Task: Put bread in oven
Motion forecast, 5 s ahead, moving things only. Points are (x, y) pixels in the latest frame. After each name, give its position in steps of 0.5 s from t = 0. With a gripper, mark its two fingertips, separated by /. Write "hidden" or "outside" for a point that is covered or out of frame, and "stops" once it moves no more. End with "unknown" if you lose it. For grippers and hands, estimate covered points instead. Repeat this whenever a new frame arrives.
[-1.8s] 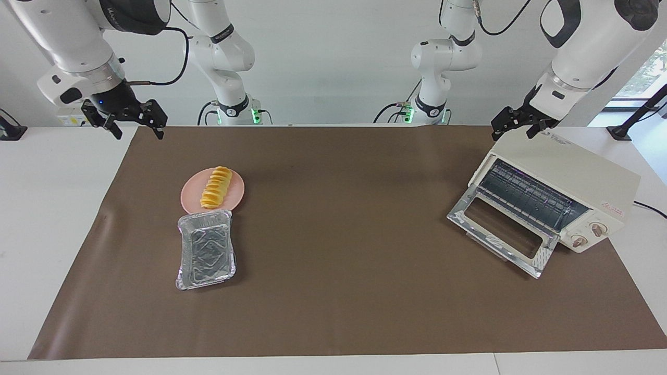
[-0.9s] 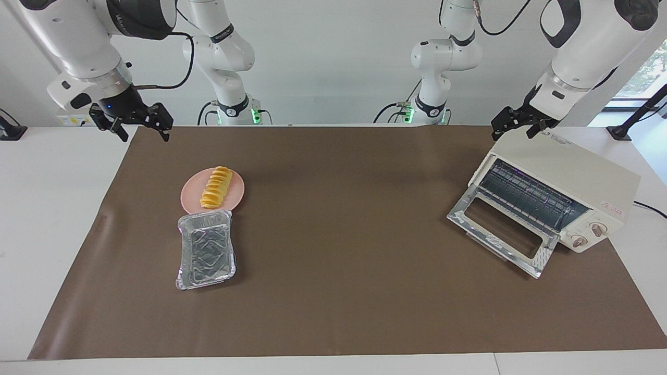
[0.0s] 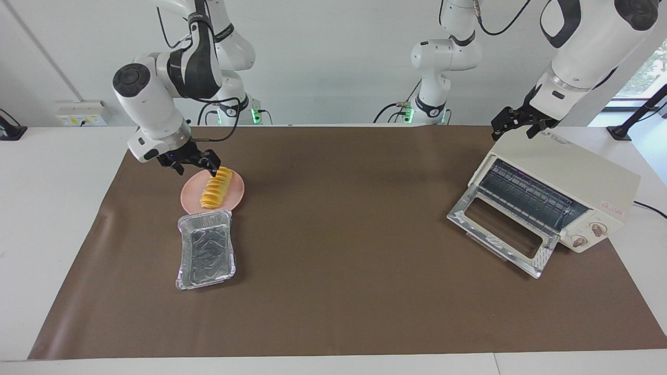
yellow ridged bread loaf: (216, 187) (216, 187) (216, 187) (216, 187) (216, 187) (212, 185) (195, 187) (185, 212) (197, 241) (213, 255) (217, 254)
robot's right gripper: (184, 173)/(214, 175) (196, 178)/(223, 181) (201, 183)/(226, 186) (203, 184)/(227, 188) (211, 186)/(224, 189) (219, 179)/(222, 179) (194, 184)/(197, 185) (180, 222)/(184, 222) (202, 249)/(206, 248) (199, 251)/(219, 249) (182, 252)/(213, 248)

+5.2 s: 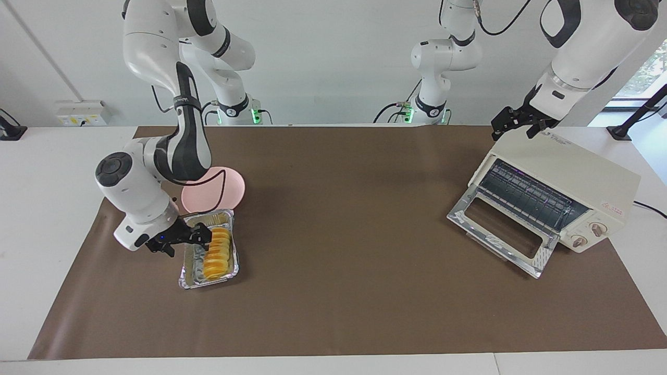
yellow ridged bread loaf: (217, 254) (217, 254) (217, 254) (226, 255) (264, 251) (323, 243) (346, 238) stops
aluminium foil tray: (208, 249) (208, 249) (209, 249) (219, 250) (259, 245) (320, 237) (344, 233) stops
robot's left gripper: (497, 138)/(529, 135) (497, 138)/(529, 135) (497, 138)/(529, 135) (497, 138)/(529, 135) (497, 138)/(529, 135) (497, 138)/(529, 135) (497, 138)/(529, 135) (497, 138)/(529, 135) (498, 138)/(530, 136) (489, 149)/(522, 147) (406, 179)/(440, 177)
robot's right gripper: (174, 254)/(206, 248) (171, 252)/(201, 247) (187, 251)/(194, 250) (191, 251)/(192, 251) (243, 246)/(244, 246) (302, 238)/(302, 238) (320, 230)/(324, 229) (296, 226)/(323, 223) (224, 178)/(258, 174) (156, 122)/(191, 123) (146, 130)/(181, 133)

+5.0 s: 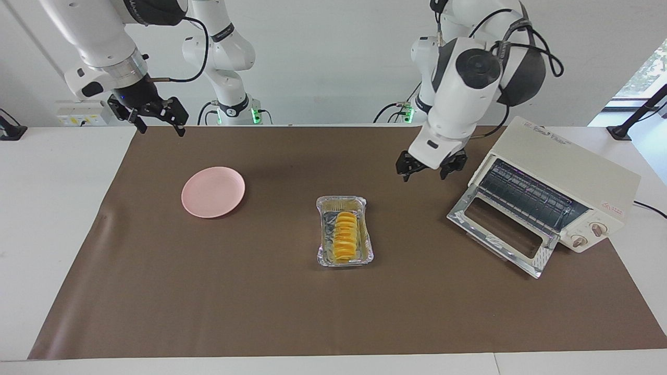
yellow ridged bread loaf: (345, 236) (345, 236) (345, 236) (345, 236) (345, 236) (344, 236) (353, 240) (388, 241) (478, 242) (511, 231) (523, 212)
aluminium foil tray: (344, 231) (344, 231) (344, 231) (344, 231) (345, 231) (345, 232) (354, 236) (390, 236) (477, 238) (509, 226) (523, 209)
robot's left gripper: (402, 181)/(437, 179) (328, 209)/(360, 207) (306, 215)/(336, 215) (298, 218)/(327, 218) (300, 222)/(325, 221) (310, 225)/(320, 224) (324, 227)/(325, 227) (361, 233)/(361, 233) (447, 240)/(447, 239) (481, 237)/(481, 236) (496, 221)/(496, 220)

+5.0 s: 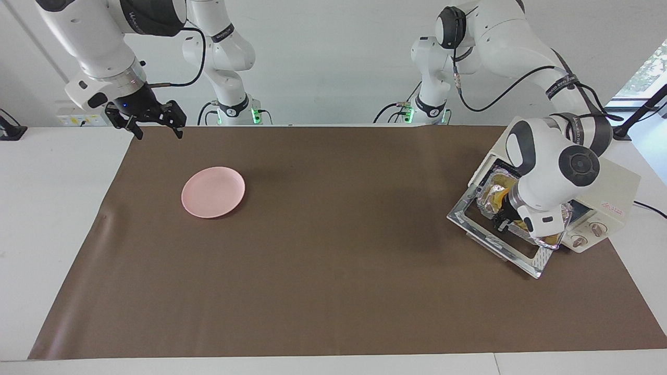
yellow ridged bread loaf: (523, 211) (524, 205) (524, 204) (528, 202) stops
aluminium foil tray: (523, 208) (525, 202) (525, 202) (528, 199) stops
robot's left gripper: (496, 220)/(496, 219) (497, 214)/(497, 213) (498, 213)/(498, 213) (506, 207)/(506, 207) (505, 207)/(505, 207) (507, 206)/(507, 205) (507, 206)/(508, 204) (504, 216)/(517, 194) (507, 219)/(523, 196) (510, 212)/(529, 189) (513, 182)/(543, 169)

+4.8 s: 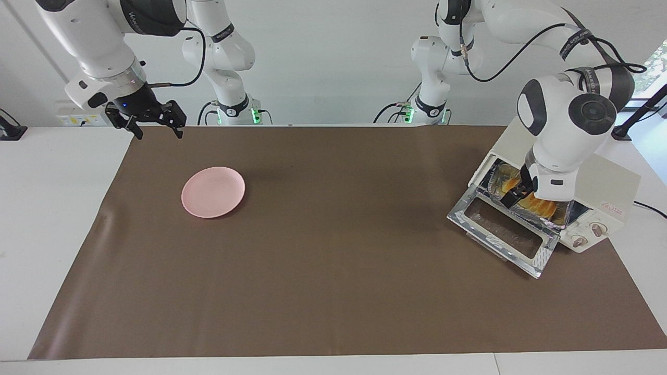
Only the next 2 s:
robot's left gripper: (510, 198)/(538, 181) (507, 152)/(541, 147) (495, 150)/(530, 149) stops

